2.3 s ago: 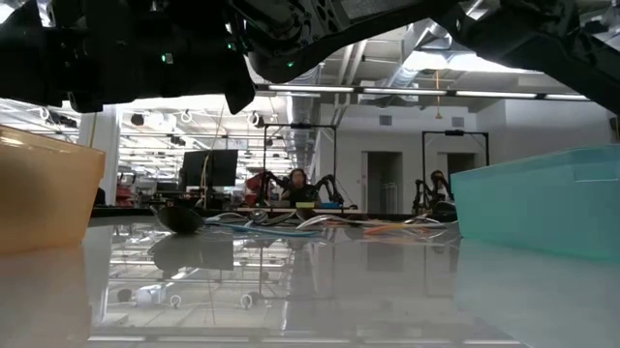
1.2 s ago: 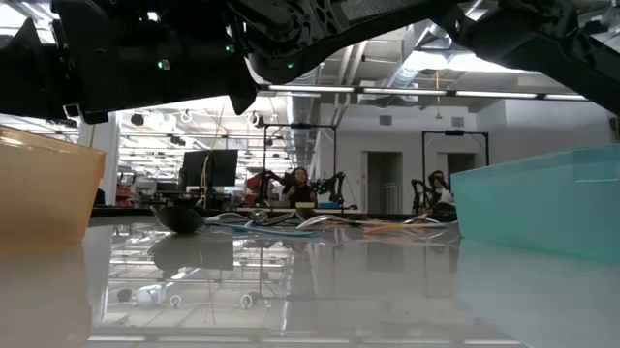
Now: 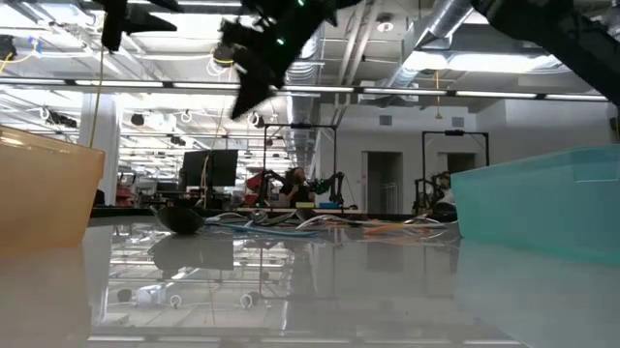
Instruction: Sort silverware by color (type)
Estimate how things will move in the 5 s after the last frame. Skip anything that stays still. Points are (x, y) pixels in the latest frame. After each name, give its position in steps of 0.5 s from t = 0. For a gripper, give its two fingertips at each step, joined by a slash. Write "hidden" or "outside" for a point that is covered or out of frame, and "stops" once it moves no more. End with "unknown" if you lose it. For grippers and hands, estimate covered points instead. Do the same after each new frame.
robot's left gripper: (178, 31)/(184, 16) (176, 46)/(183, 34) (182, 74)/(190, 61) (188, 83)/(197, 70) (205, 74)/(213, 62) (273, 132)/(282, 123) (302, 180)/(312, 175) (301, 210)/(313, 206) (301, 211)/(312, 207) (296, 207)/(308, 204) (296, 203)/(307, 201)
robot's right gripper: (231, 119)/(234, 119) (288, 159)/(291, 158) (320, 172)/(325, 172) (295, 193)/(303, 189) (325, 174)/(332, 172) (366, 70)/(372, 74) (390, 12)/(397, 21) (395, 6)/(400, 17) stops

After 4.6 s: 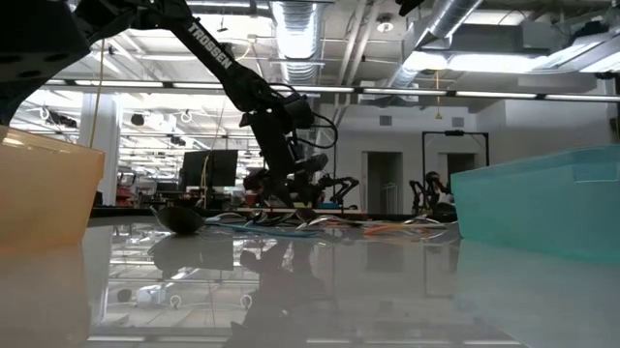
robot's left gripper: (294, 206)/(306, 204) (297, 203)/(309, 201) (293, 209)/(305, 206) (302, 206)/(312, 203) (305, 206)/(314, 203) (302, 206)/(312, 204) (310, 216)/(319, 212) (317, 210)/(320, 209) (323, 208)/(323, 208) (326, 157)/(326, 157) (306, 14)/(306, 14)
robot's right gripper: (395, 5)/(399, 15) (396, 5)/(399, 15) (396, 5)/(399, 15) (396, 5)/(399, 15) (395, 4)/(399, 15) (395, 4)/(399, 15) (395, 4)/(399, 15) (395, 4)/(399, 15) (396, 5)/(400, 16) (389, 85)/(394, 87) (377, 168)/(384, 167)

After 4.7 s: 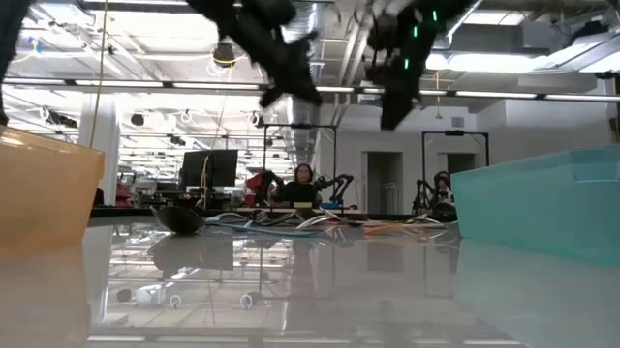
robot's left gripper: (321, 104)/(321, 104) outside outside (278, 1)/outside (278, 55)/(284, 50) (286, 81)/(290, 73) (291, 68)/(295, 60) (292, 65)/(296, 58) (289, 71)/(293, 64) (284, 79)/(289, 72) (284, 79)/(289, 73)
robot's right gripper: (380, 132)/(387, 132) (361, 177)/(367, 175) (363, 209)/(368, 207) (365, 216)/(366, 210) (347, 159)/(351, 156) (339, 147)/(340, 148) (321, 165)/(321, 165) (308, 179)/(308, 179) (302, 171)/(302, 171) (346, 202)/(346, 202) (337, 216)/(337, 216)

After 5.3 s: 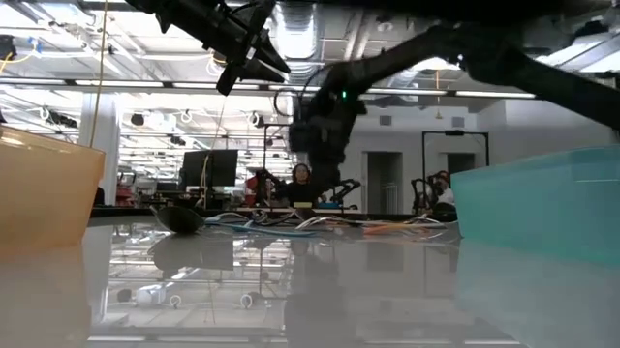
robot's left gripper: (284, 79)/(289, 72) (291, 71)/(294, 62) (288, 76)/(292, 67) (278, 34)/(281, 24) (274, 40)/(277, 31) (273, 42)/(276, 33) (272, 44)/(276, 36) (271, 47)/(274, 39) (268, 53)/(271, 45) stops
robot's right gripper: (311, 191)/(311, 191) (318, 167)/(318, 168) (309, 180)/(307, 181) (312, 207)/(313, 202) (312, 212)/(314, 207) (303, 214)/(306, 208) (308, 215)/(310, 212) (313, 192)/(313, 191) (341, 218)/(343, 217) (335, 222)/(337, 221) (343, 222)/(343, 222)

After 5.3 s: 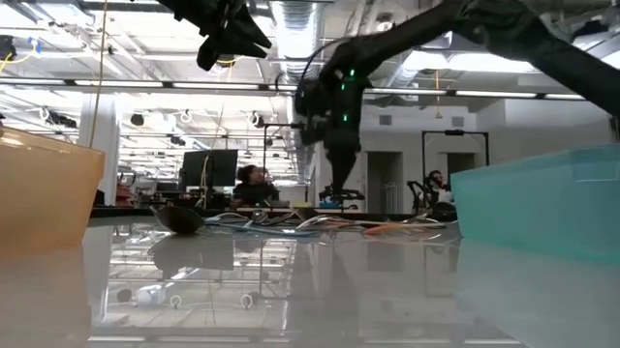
robot's left gripper: (266, 55)/(270, 48) (268, 77)/(273, 72) (303, 160)/(318, 145) (287, 187)/(309, 175) (278, 188)/(301, 178) (279, 187)/(302, 178) (292, 219)/(317, 210) (301, 217)/(310, 213) (304, 215)/(309, 213) (303, 209)/(320, 200) (298, 213)/(314, 205)
robot's right gripper: (338, 193)/(338, 193) (381, 48)/(381, 49) outside outside outside outside outside outside stops

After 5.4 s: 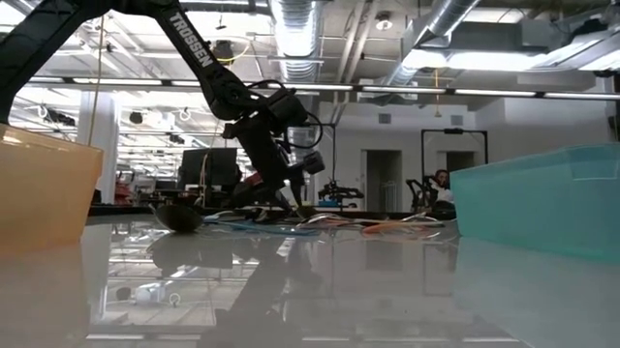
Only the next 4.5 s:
pink-handled metal utensil: (324, 219) (331, 219) (344, 203) (366, 164) (356, 97) (347, 30) (342, 24) (336, 18) (330, 20) (325, 26)
robot's left gripper: (296, 213)/(303, 210) (306, 213)/(306, 213) (315, 197)/(315, 197) (338, 144)/(339, 144) (339, 53)/(339, 53) (318, 10)/(318, 10) (318, 10)/(318, 10) (318, 11)/(318, 11) (314, 19)/(314, 19) (309, 31)/(309, 31)
robot's right gripper: outside outside outside outside (431, 53)/(431, 54) (386, 8)/(380, 29) (317, 29)/(320, 61) (301, 24)/(304, 55) (300, 16)/(302, 48) (299, 16)/(301, 46)

